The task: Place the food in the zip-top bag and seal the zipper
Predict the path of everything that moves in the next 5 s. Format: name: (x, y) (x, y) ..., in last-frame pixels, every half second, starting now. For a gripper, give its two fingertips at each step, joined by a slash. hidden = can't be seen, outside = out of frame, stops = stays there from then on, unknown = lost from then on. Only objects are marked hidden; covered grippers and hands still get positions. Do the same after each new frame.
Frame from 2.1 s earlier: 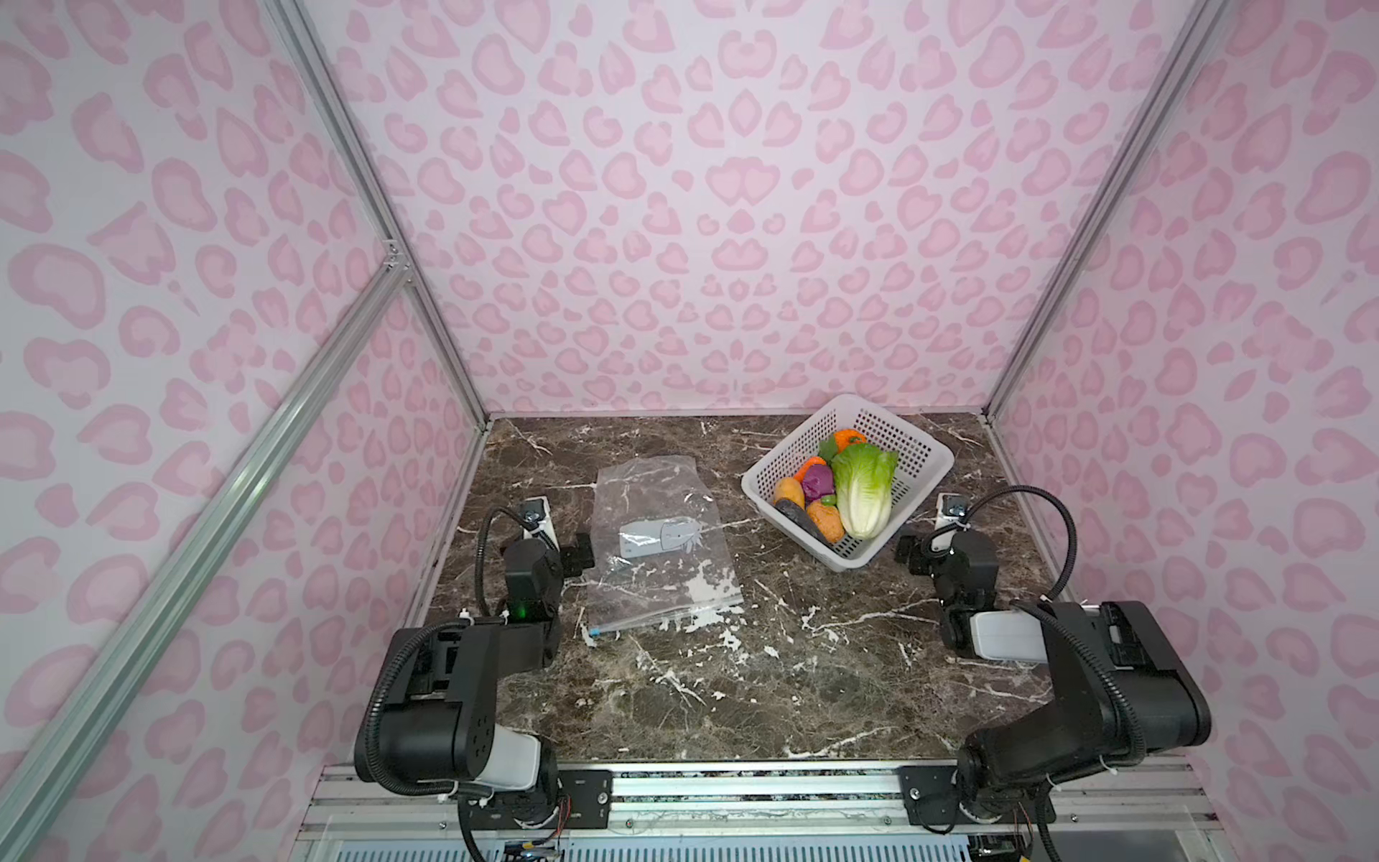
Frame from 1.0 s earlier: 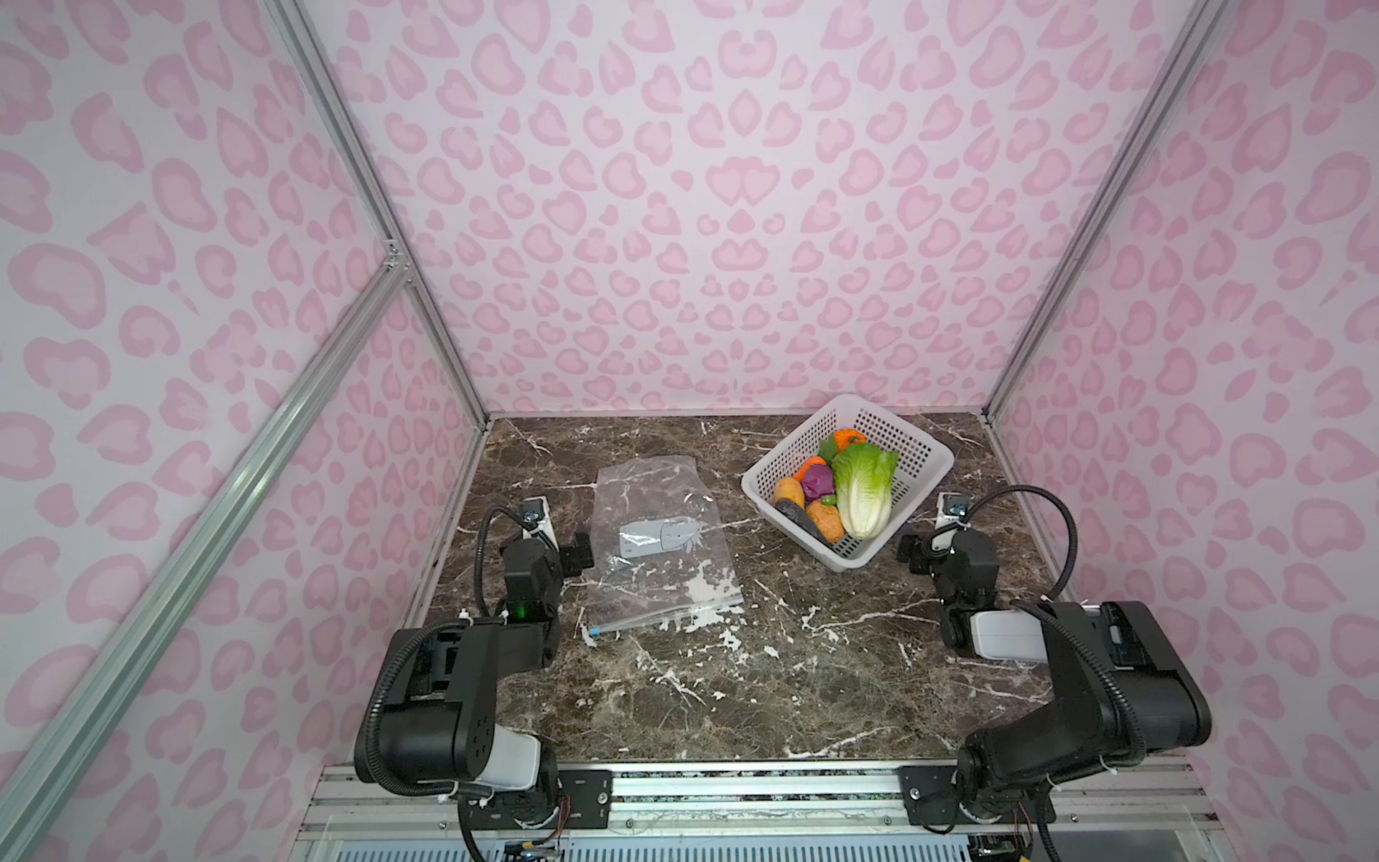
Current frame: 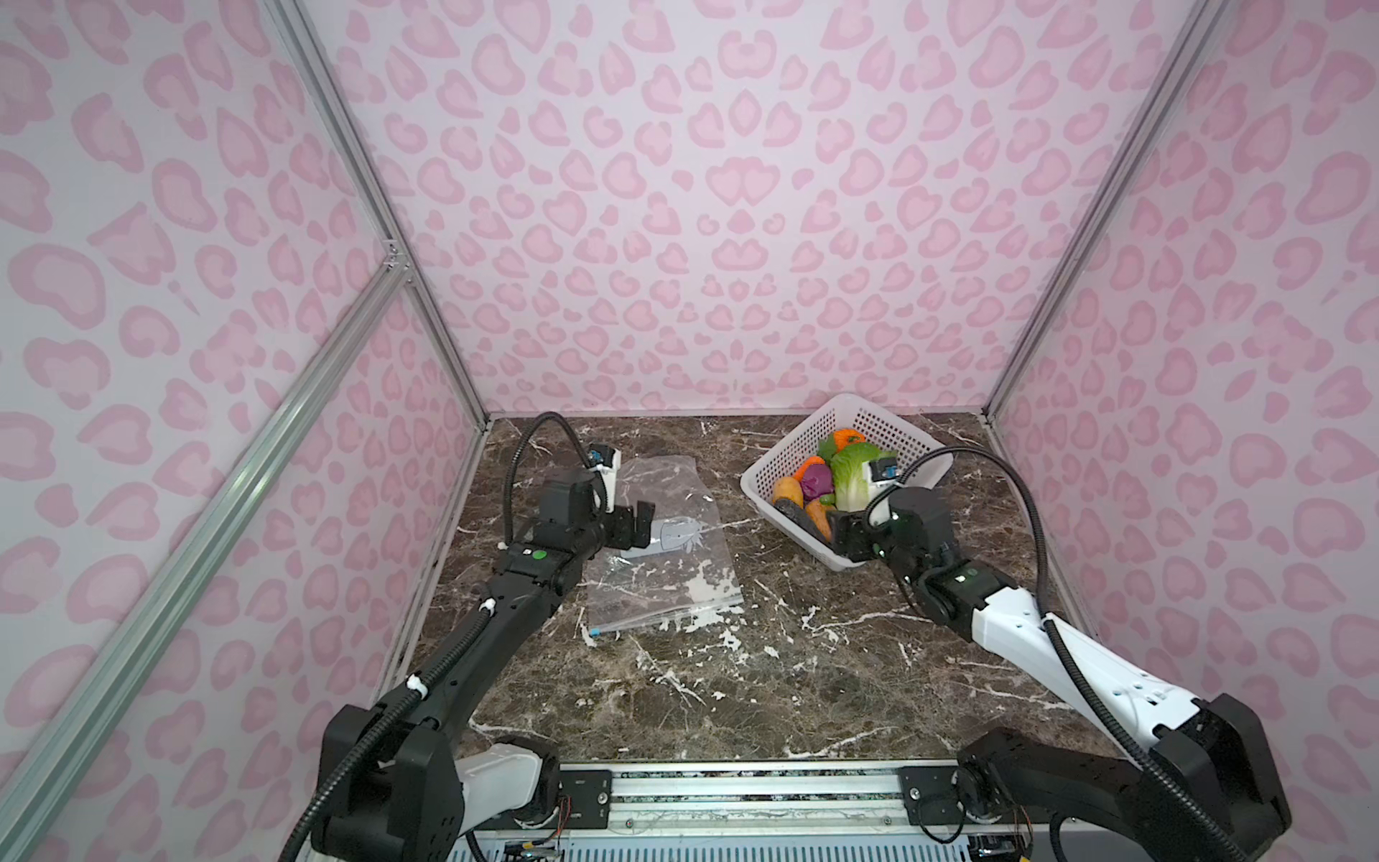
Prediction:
clear zip-top bag: (657, 547) (657, 547) (657, 547) (657, 547) (678, 539) (694, 539) (693, 543) (694, 534) (696, 522) (692, 515) (683, 523)
robot's left gripper: (599, 498)/(651, 506) (614, 514)/(666, 519) (614, 517)/(666, 520) (618, 516)/(668, 519) (649, 524)/(696, 547) (681, 579)/(714, 609) (683, 585)/(703, 603) (698, 582)/(699, 582) (699, 529)/(701, 530) (699, 528)/(700, 528) (707, 519)/(708, 519)
robot's right gripper: (830, 513)/(873, 507) (729, 574)/(755, 567) (716, 584)/(740, 580) (720, 578)/(721, 578) (739, 550)/(740, 550) (747, 541)/(748, 541) (746, 549)/(747, 549) (727, 526)/(748, 516) (735, 510)/(766, 499) (731, 508)/(743, 505) (716, 517)/(716, 517)

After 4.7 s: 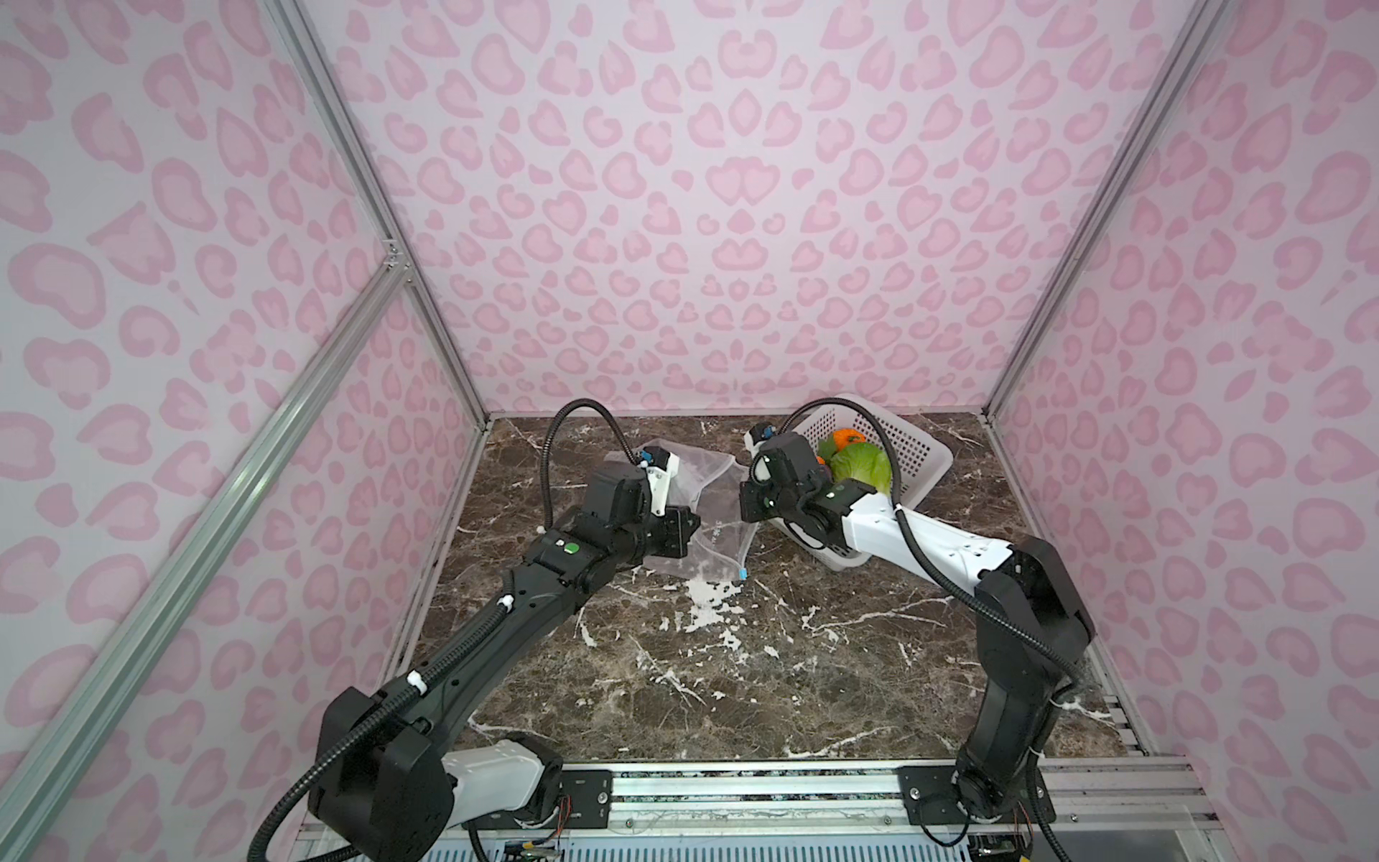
clear zip-top bag: (689, 511) (679, 531) (674, 545) stops
white plastic basket: (847, 481) (847, 481) (847, 481) (847, 481) (847, 481) (847, 481) (826, 494) (830, 515) stops
green napa cabbage: (864, 487) (864, 487) (864, 487) (864, 487) (864, 487) (864, 487) (841, 497) (840, 513) (845, 524) stops
orange carrot with green leaves: (812, 463) hidden hidden (812, 463) (812, 463) (812, 463) (783, 490) (778, 517) (782, 528) stops
purple onion: hidden hidden hidden (817, 481) hidden (817, 481) (798, 507) (799, 534) (804, 545) stops
thin green chili pepper: hidden hidden hidden hidden hidden (830, 498) (819, 520) (825, 541) (830, 552) hidden hidden
dark eggplant: hidden (797, 519) hidden hidden hidden (797, 519) (808, 549) (825, 578) (832, 588) stops
small orange pumpkin: (847, 442) (847, 442) (847, 442) (847, 442) (847, 442) (847, 442) (804, 456) (793, 474) stops
yellow-orange potato: hidden hidden hidden hidden hidden (789, 491) (777, 530) (780, 567) (786, 578) stops
brown potato: hidden (825, 519) hidden hidden hidden (825, 519) (822, 538) (832, 562) (838, 573) stops
robot's right gripper: (741, 492)/(743, 492) (722, 528)/(730, 525) (729, 510)/(735, 508) (685, 532)/(717, 524) (716, 499)/(744, 491) (876, 514)/(918, 524) (881, 527)/(898, 531) (898, 542)/(904, 543) (894, 541)/(922, 541) (823, 544)/(852, 536) (821, 559)/(846, 553)

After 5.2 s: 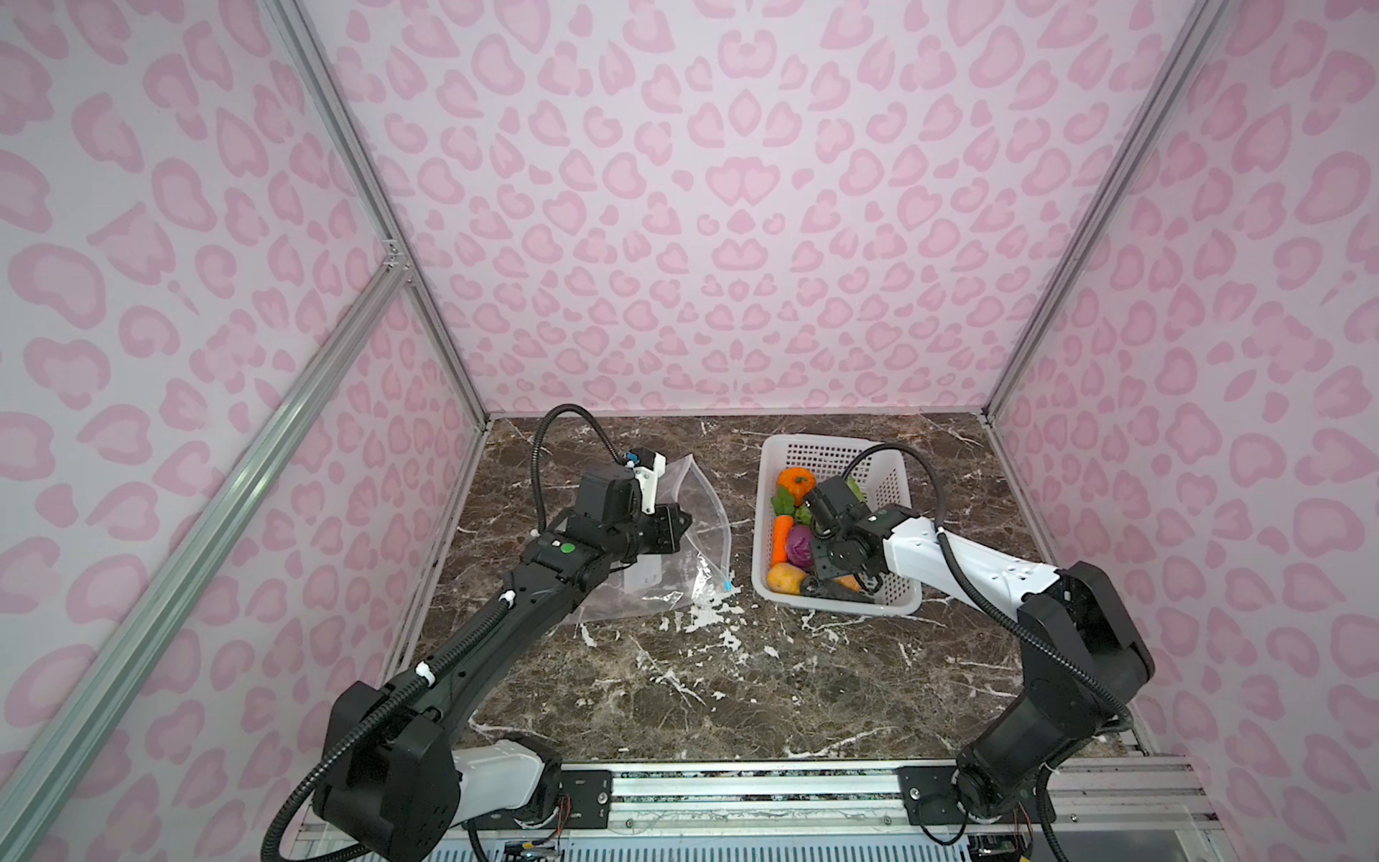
thin green chili pepper: hidden hidden (855, 513) (760, 518) (704, 529) (664, 553) hidden hidden hidden hidden hidden
robot's right gripper: (826, 559)/(845, 555) (842, 547)/(848, 546) (864, 524)/(871, 522) (764, 523)/(770, 520) (706, 529)/(711, 527) (690, 539)/(710, 530) (743, 510)/(768, 501) (802, 545)/(839, 535) (792, 548)/(827, 538) stops

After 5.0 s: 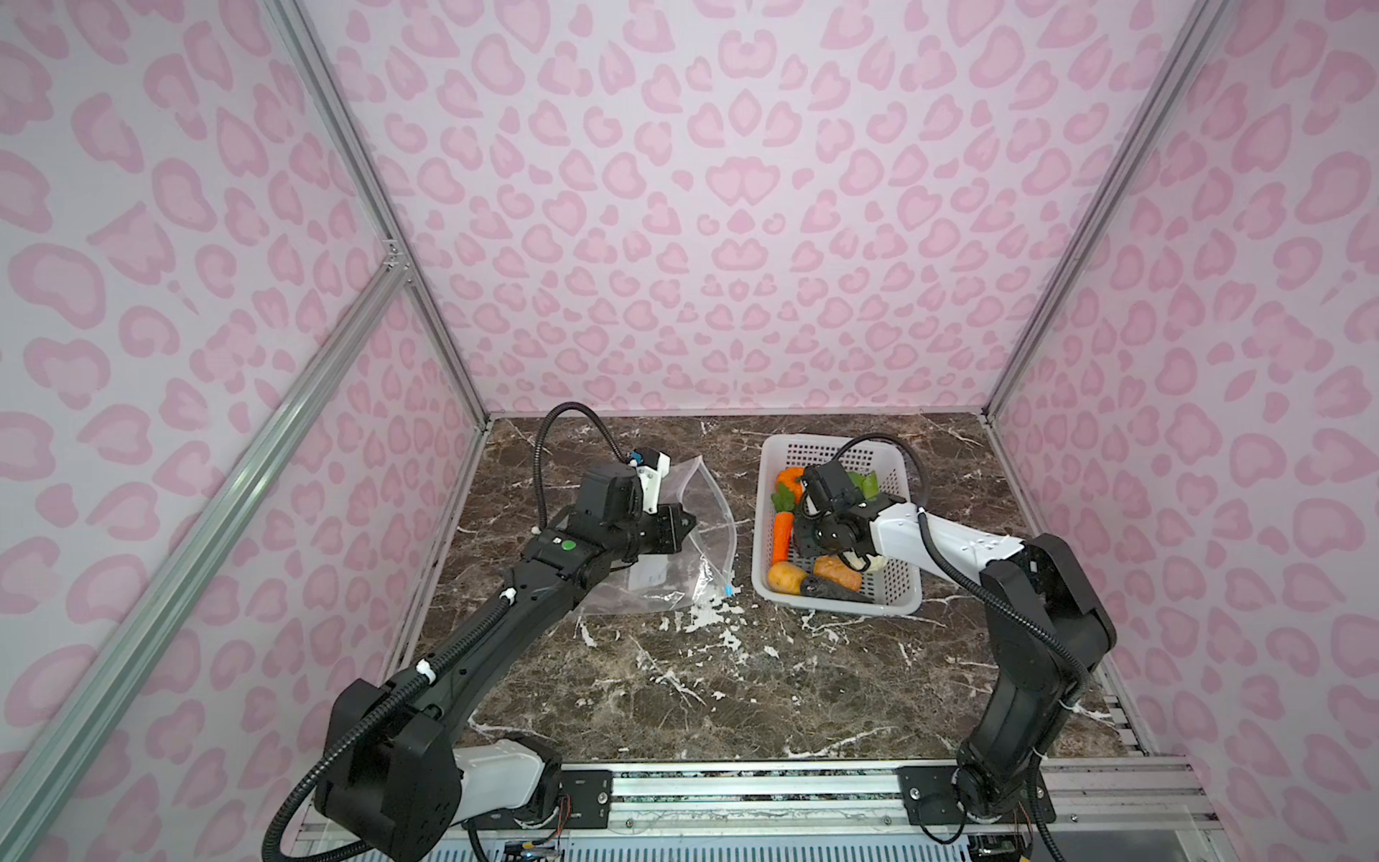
purple onion: (808, 541) (812, 530) (812, 517) (741, 514) (721, 527) (721, 532) (677, 544) (626, 558) stops
robot's right gripper: (799, 540)/(824, 536) (802, 533)/(828, 529) (798, 520)/(824, 515) (727, 524)/(748, 511) (710, 543)/(731, 531) (716, 546)/(739, 533) (710, 544)/(741, 527) (741, 516)/(773, 503) (798, 529)/(829, 527) (775, 523)/(804, 523) (772, 533)/(798, 535)

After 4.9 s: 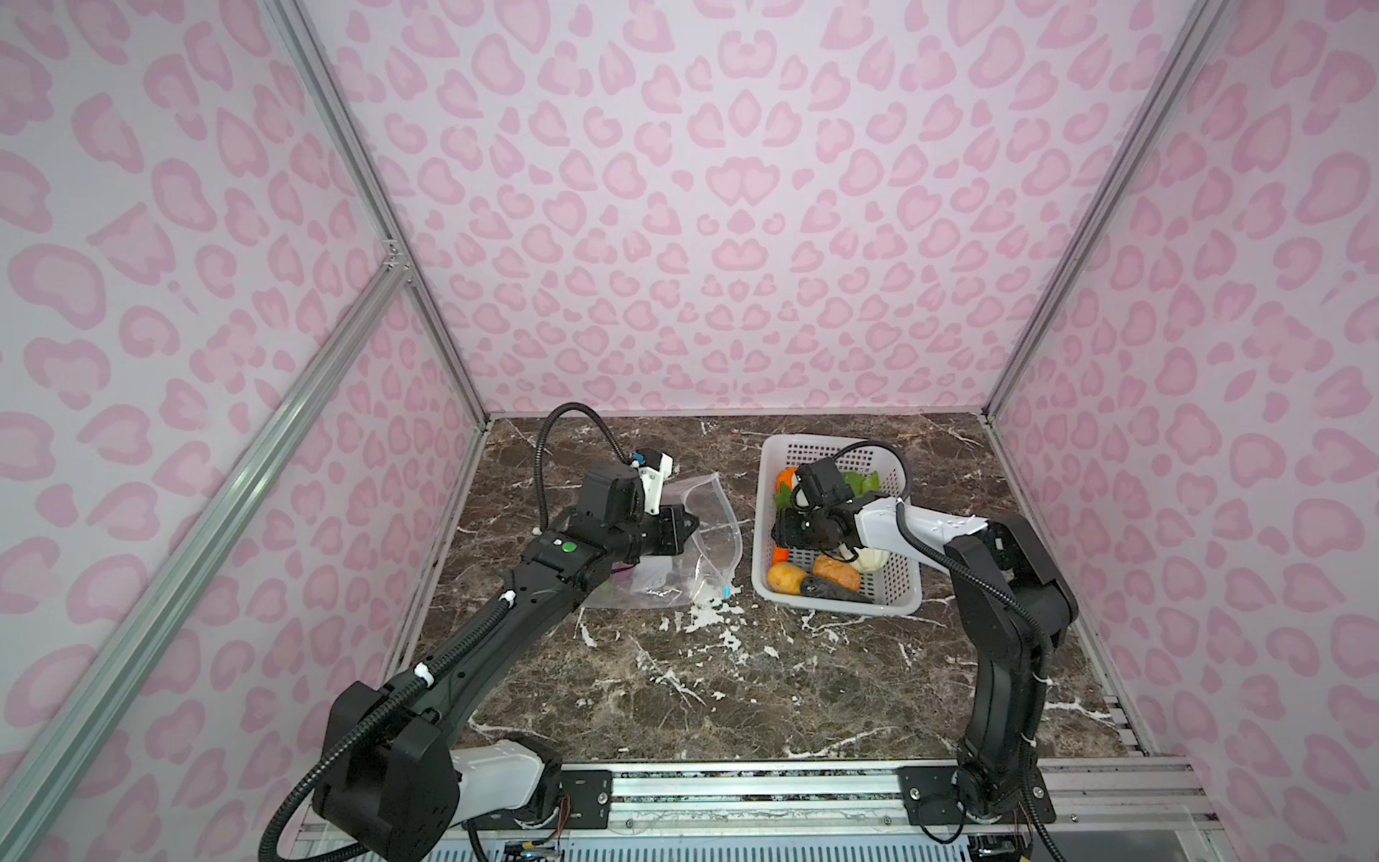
orange carrot with green leaves: (782, 528) (786, 528) (789, 519) (786, 476) (760, 501) (738, 506) (723, 516) (719, 530) (726, 540) (728, 539) (716, 535)
robot's right gripper: (772, 535)/(799, 537) (779, 532)/(792, 534) (780, 518)/(793, 520) (777, 471)/(790, 472) (757, 486)/(769, 485) (726, 498)/(738, 494) (706, 505)/(718, 501) (708, 529)/(719, 525) (716, 538)/(727, 530) (715, 542)/(726, 532) (701, 538)/(711, 529)

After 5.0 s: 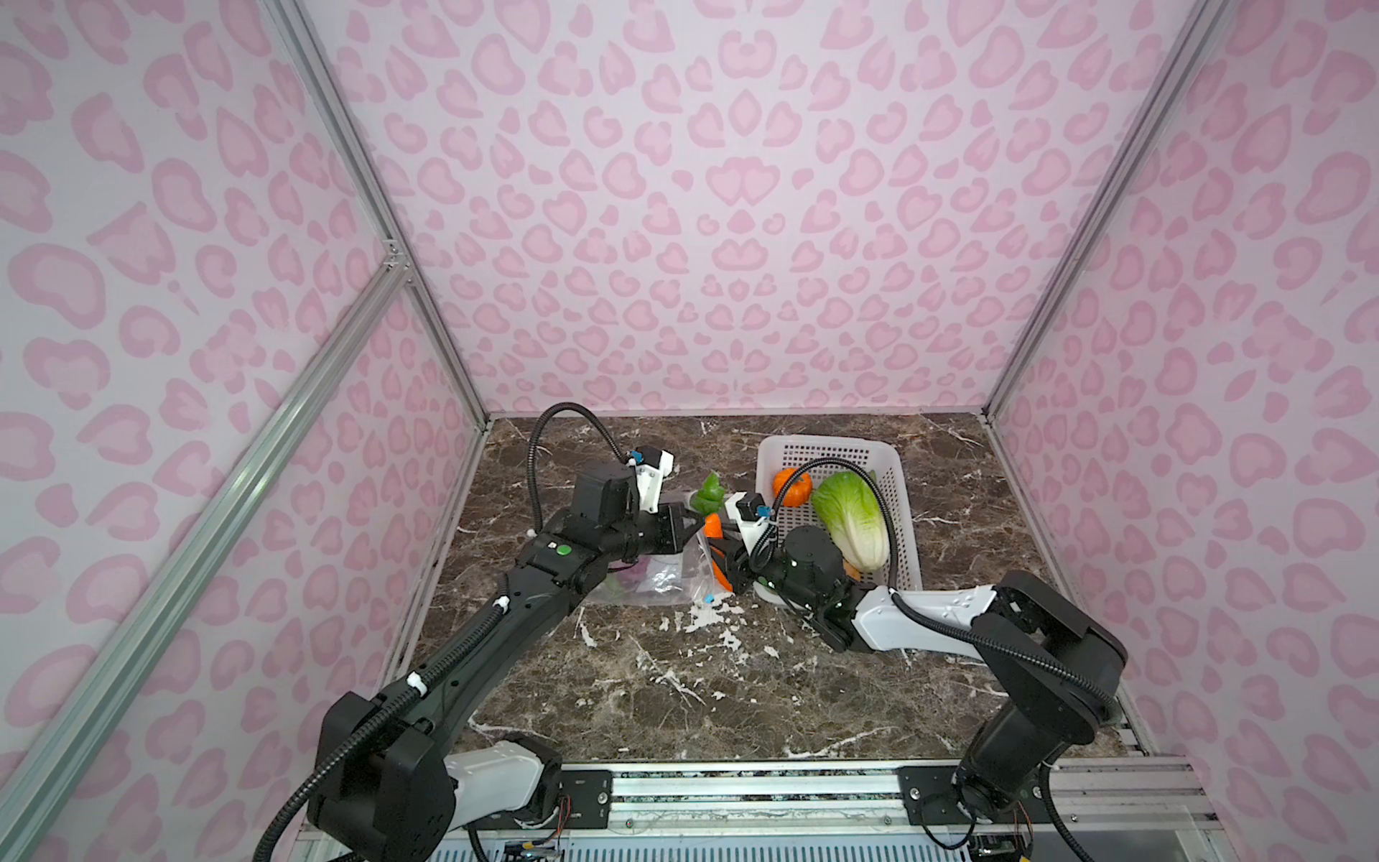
orange carrot with green leaves: (715, 534) (712, 539) (689, 538) (662, 559) stops
dark eggplant: hidden hidden hidden hidden (834, 588) (834, 588) (834, 588) (836, 592) (816, 565) (793, 534) (771, 504)
robot's right gripper: (700, 538)/(711, 529) (695, 526)/(706, 519) (675, 517)/(691, 516) (683, 518)/(711, 513) (742, 512)/(773, 504) (802, 570)/(832, 553) (802, 590)/(829, 570) (815, 591)/(840, 572) (821, 583)/(834, 573) (813, 525)/(828, 517) (755, 489)/(769, 486)

